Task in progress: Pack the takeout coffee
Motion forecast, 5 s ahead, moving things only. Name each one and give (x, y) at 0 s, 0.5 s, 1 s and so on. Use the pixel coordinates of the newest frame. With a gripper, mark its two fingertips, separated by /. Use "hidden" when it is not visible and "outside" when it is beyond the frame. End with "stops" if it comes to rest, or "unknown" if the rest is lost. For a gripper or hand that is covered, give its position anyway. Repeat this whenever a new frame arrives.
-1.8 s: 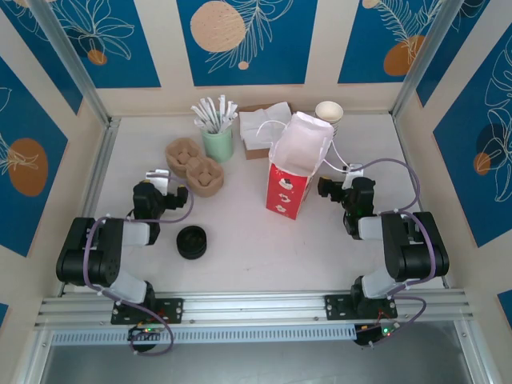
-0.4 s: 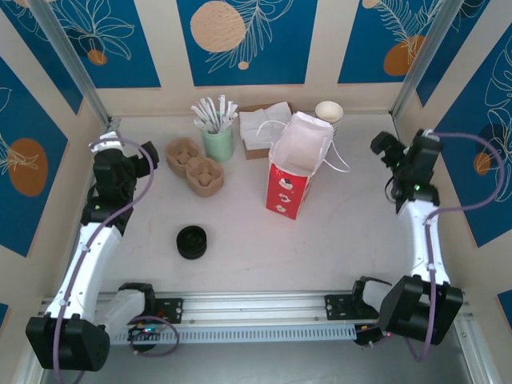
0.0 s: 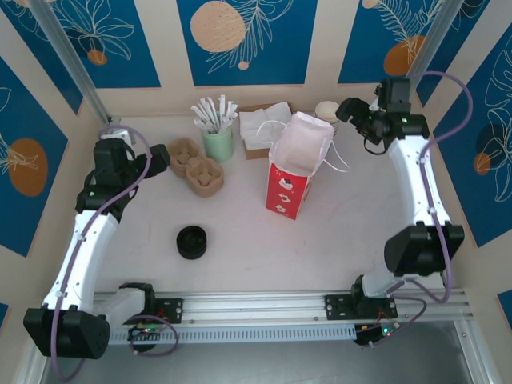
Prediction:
green paper cup: (328, 119) (328, 119) (327, 119) (326, 119) (326, 116) (335, 119) (356, 142) (339, 190) (298, 239) (265, 238) (257, 232)
robot's left gripper: (134, 161)/(162, 151) (136, 162)/(164, 153) (136, 162)/(164, 153) (136, 162)/(164, 153) (136, 162)/(164, 152) (137, 162)/(165, 152) (138, 160)/(166, 151) (152, 170)/(178, 163) (164, 192)/(188, 186) (163, 220)/(186, 213) (174, 234)/(188, 231)
robot's right gripper: (344, 113)/(365, 127) (344, 113)/(356, 121) (339, 113)/(348, 119) (338, 115)/(344, 119) (341, 112)/(342, 112) (346, 100)/(347, 100) (386, 106)/(386, 106) (365, 204)/(365, 204) (312, 235)/(312, 235) (281, 230)/(281, 230) (273, 224)/(273, 224)

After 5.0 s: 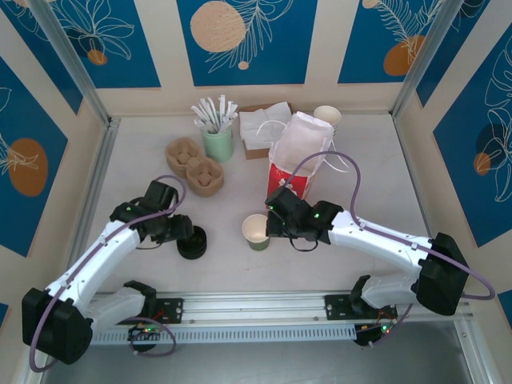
robot's right gripper: (273, 224)/(273, 224) (271, 218)/(277, 219) (268, 217)/(279, 219) (266, 220)/(277, 221) (262, 221)/(275, 222) (263, 218)/(277, 220) (260, 210)/(274, 212) (251, 211)/(264, 213) stops

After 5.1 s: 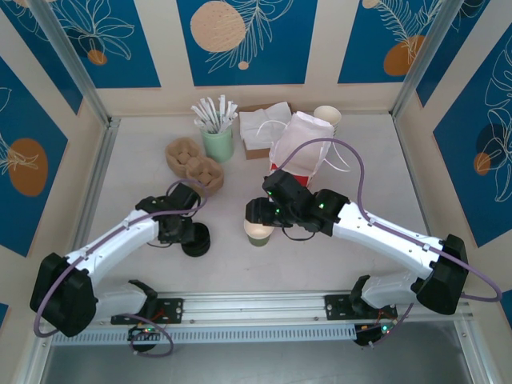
black cup lid: (195, 236) (195, 235) (195, 223) (198, 216) (199, 216) (200, 216) (203, 213) (211, 209) (230, 207) (239, 214) (248, 222)
robot's left gripper: (179, 236)/(184, 236) (178, 236)/(182, 236) (179, 224)/(183, 224) (182, 217)/(185, 217) (183, 218)/(187, 217) (184, 218)/(188, 218) (186, 215)/(190, 214) (186, 199)/(202, 200) (205, 193)/(216, 209) (225, 210)/(227, 235) (236, 217)/(235, 235)
robot's right gripper: (250, 213)/(263, 214) (232, 218)/(245, 219) (216, 213)/(230, 214) (208, 212)/(224, 214) (206, 214)/(221, 216) (205, 213)/(217, 214) (211, 214)/(214, 214) (221, 209)/(224, 209) (241, 206)/(244, 207) (257, 219)/(260, 220) (256, 223)/(259, 224)

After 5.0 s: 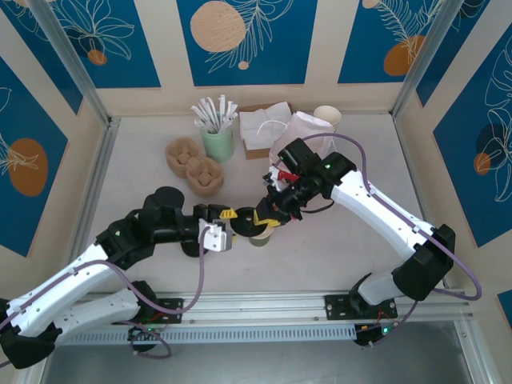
black cup lid: (248, 222) (248, 223) (249, 223) (254, 213) (254, 210) (249, 210) (254, 218) (257, 222) (258, 222) stops
robot's left gripper: (236, 217)/(235, 234) (235, 218)/(234, 232) (236, 223)/(235, 230) (241, 214)/(241, 217) (243, 212)/(245, 215) (239, 211)/(241, 212) (244, 216)/(247, 216) (247, 220)/(249, 219) (246, 222)/(250, 220) (245, 225)/(249, 223) (243, 229)/(249, 227)
robot's right gripper: (256, 223)/(259, 224) (255, 225)/(258, 226) (256, 225)/(258, 226) (260, 202)/(269, 208) (282, 197)/(291, 202) (283, 225)/(292, 230) (283, 224)/(292, 230) (280, 219)/(288, 225) (275, 219)/(284, 226) (273, 219)/(282, 226) (271, 220)/(281, 228)

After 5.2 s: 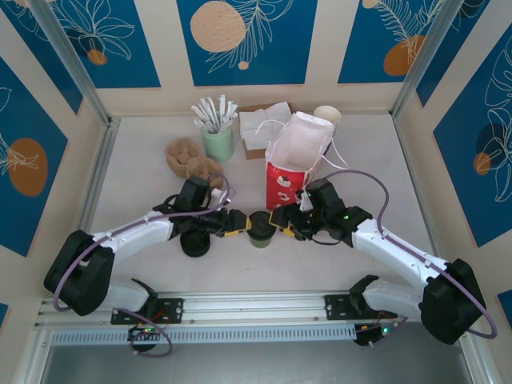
robot's left gripper: (242, 230)/(250, 226) (242, 222)/(251, 221) (242, 222)/(252, 222) (244, 219)/(254, 219) (247, 219)/(256, 219) (250, 218)/(258, 218) (250, 221)/(257, 221) (250, 221)/(257, 221) (248, 222)/(256, 222) (247, 224)/(256, 224) (240, 219)/(252, 219)

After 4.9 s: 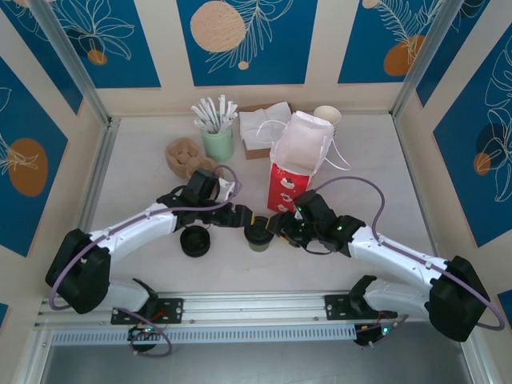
green paper cup: (258, 234) (250, 237) stops
black cup lid: (258, 230) (250, 232) stops
brown pulp cup carrier: (194, 165) (194, 165) (194, 165) (194, 165) (194, 165) (196, 164) (198, 162) (198, 159) (195, 154) (197, 140) (206, 127)
robot's left gripper: (242, 221)/(254, 221) (217, 206)/(230, 205) (182, 194)/(198, 188) (185, 184)/(195, 179) (188, 182)/(196, 178) (191, 180)/(198, 175) (195, 175)/(199, 171) (197, 172)/(198, 171) (194, 166)/(195, 165) (188, 151)/(188, 151) (203, 149)/(204, 149)
robot's right gripper: (269, 227)/(278, 234) (259, 232)/(269, 238) (256, 232)/(267, 238) (268, 221)/(281, 228) (283, 208)/(295, 216) (287, 207)/(299, 215) (288, 207)/(300, 215) (290, 207)/(301, 216) (291, 207)/(302, 215) (293, 197)/(303, 203) (282, 166)/(288, 164)

